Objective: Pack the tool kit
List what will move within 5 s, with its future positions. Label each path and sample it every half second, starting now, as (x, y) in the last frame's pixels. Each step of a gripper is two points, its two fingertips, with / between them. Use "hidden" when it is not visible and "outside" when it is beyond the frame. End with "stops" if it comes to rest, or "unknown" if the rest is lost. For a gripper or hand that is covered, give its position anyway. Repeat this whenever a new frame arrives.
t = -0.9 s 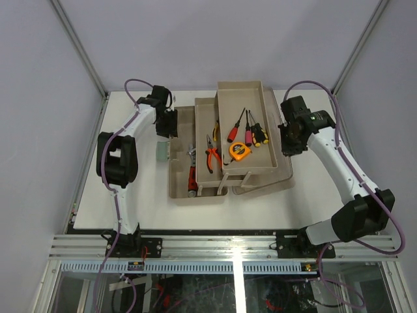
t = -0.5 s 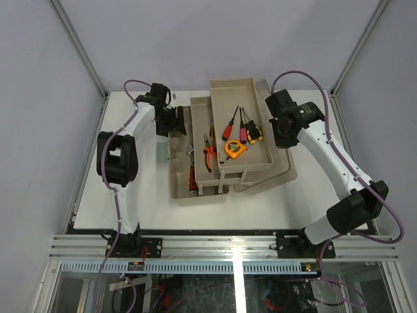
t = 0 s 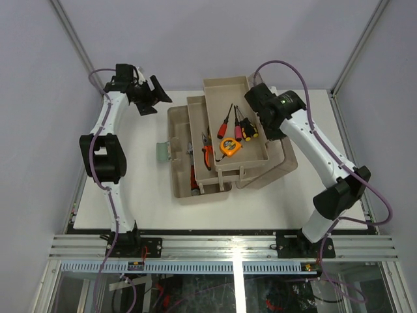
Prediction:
beige toolbox with translucent lid: (227, 142) (220, 140) (215, 139) (210, 138) (204, 139) (200, 140) (196, 142) stops
robot's left gripper: (157, 111)/(170, 101) (156, 122)/(167, 110) (153, 124)/(164, 112) (149, 126)/(160, 113) (149, 129)/(160, 117) (134, 127)/(144, 114) (130, 131)/(141, 118) (134, 147)/(144, 134) (131, 161)/(140, 148) (141, 164)/(148, 152) (156, 157)/(160, 146)
robot's right gripper: (280, 137)/(282, 136) (270, 128)/(272, 127) (258, 123)/(259, 122) (231, 122)/(232, 121) (189, 149)/(196, 134) (163, 156)/(177, 138) (166, 110)/(193, 99) (194, 112)/(216, 106) (185, 130)/(204, 124) (179, 130)/(197, 125) (178, 131)/(196, 125)

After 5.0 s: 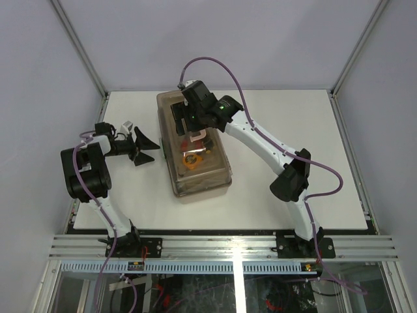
beige toolbox with translucent lid: (194, 143) (197, 143) (197, 143) (197, 143) (197, 143) (198, 143) (198, 143) (198, 143) (200, 142) (205, 138) (205, 138)
robot's left gripper: (156, 157)/(161, 146) (161, 157)/(164, 146) (169, 158)/(169, 148) (170, 157)/(168, 150) (161, 148)/(162, 140) (155, 155)/(163, 144) (159, 154)/(167, 143) (166, 151)/(166, 151) (170, 149)/(170, 149) (160, 142)/(171, 134) (152, 139)/(167, 135)
robot's right gripper: (178, 131)/(196, 125) (178, 132)/(196, 126) (178, 132)/(196, 126) (178, 132)/(197, 126) (178, 133)/(196, 127) (178, 133)/(196, 127) (179, 133)/(197, 127) (179, 133)/(197, 127) (181, 133)/(199, 127) (183, 130)/(204, 123) (196, 125)/(220, 121)

